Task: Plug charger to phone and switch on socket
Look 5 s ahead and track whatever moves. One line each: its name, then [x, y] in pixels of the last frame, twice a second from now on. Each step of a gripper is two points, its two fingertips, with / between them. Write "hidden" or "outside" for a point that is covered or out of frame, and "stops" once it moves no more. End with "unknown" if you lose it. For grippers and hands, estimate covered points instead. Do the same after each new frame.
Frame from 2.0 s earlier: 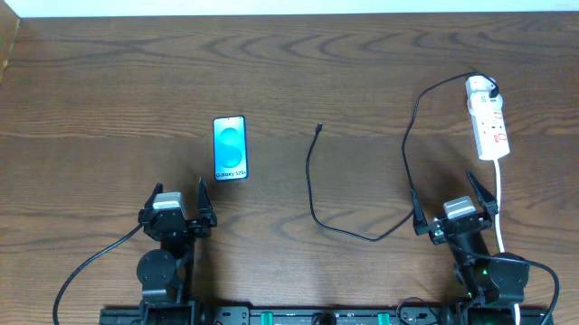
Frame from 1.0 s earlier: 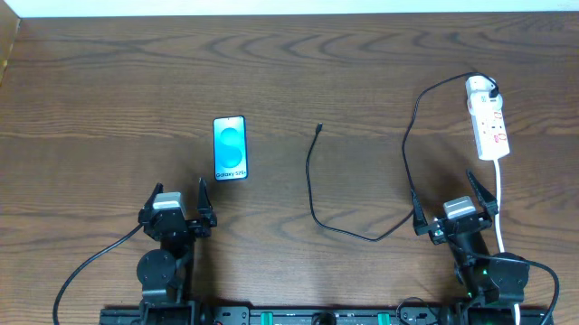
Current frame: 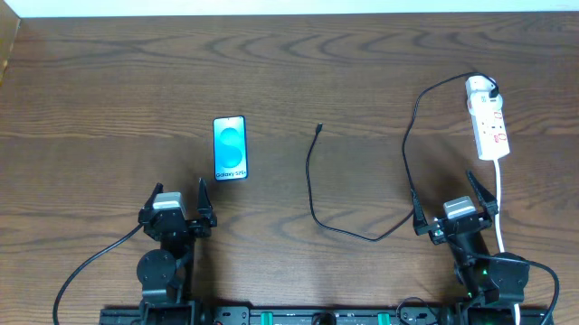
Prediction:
robot's left gripper: [162, 186]/[202, 184] [162, 186]/[202, 184] [163, 186]/[202, 184] [165, 187]/[204, 184] [165, 180]/[204, 178] [174, 152]/[213, 154] [168, 120]/[209, 119] [176, 118]/[214, 116] [192, 125]/[226, 120] [204, 132]/[236, 128] [209, 137]/[240, 134]

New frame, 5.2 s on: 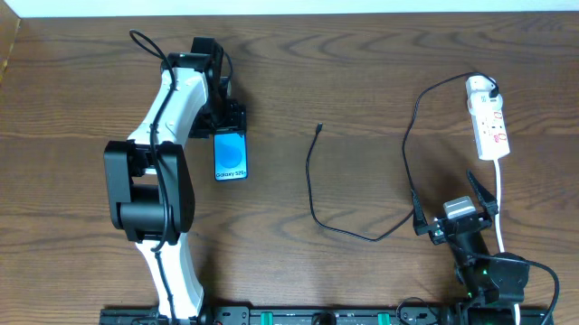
robot's left gripper: [209, 136]/[241, 134] [219, 137]/[230, 136] [205, 137]/[244, 134] [209, 139]/[248, 137] [212, 145]/[250, 144] [212, 148]/[250, 145] stops

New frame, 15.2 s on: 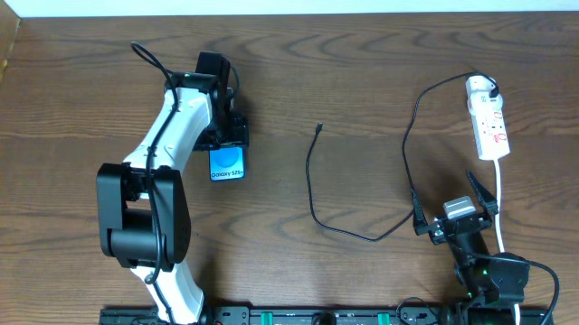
blue-screen smartphone: [225, 144] [223, 143] [221, 141] [223, 140] [223, 140] [226, 140] [225, 125] stops
robot's left gripper: [212, 146]/[242, 145] [212, 146]/[242, 144] [208, 139]/[239, 137] [210, 140]/[241, 138] [210, 140]/[242, 138] [215, 141]/[246, 137] [212, 127]/[244, 122] [212, 128]/[244, 120] [212, 131]/[243, 120] [215, 134]/[244, 118] [216, 135]/[244, 118]

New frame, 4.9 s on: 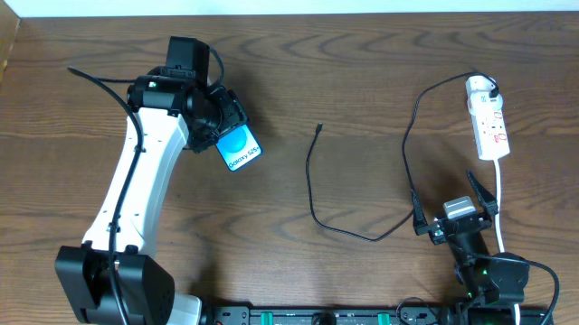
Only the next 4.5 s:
blue-screen smartphone: [225, 129] [226, 129] [227, 129] [227, 129] [225, 122] [222, 118] [224, 116] [233, 112] [241, 107] [239, 103]
robot's left gripper: [215, 135]/[244, 118] [218, 136]/[246, 117] [221, 136]/[248, 117] [221, 137]/[248, 118] [222, 128]/[248, 107] [213, 126]/[238, 104] [218, 126]/[242, 103] [234, 123]/[248, 92] [254, 119]/[261, 83] [253, 118]/[256, 80]
robot's right gripper: [414, 190]/[464, 173] [414, 190]/[464, 173] [414, 190]/[464, 173] [414, 190]/[464, 173] [414, 190]/[464, 173] [415, 191]/[464, 172] [410, 191]/[459, 169] [407, 187]/[452, 171] [397, 157]/[433, 145] [380, 148]/[407, 142]

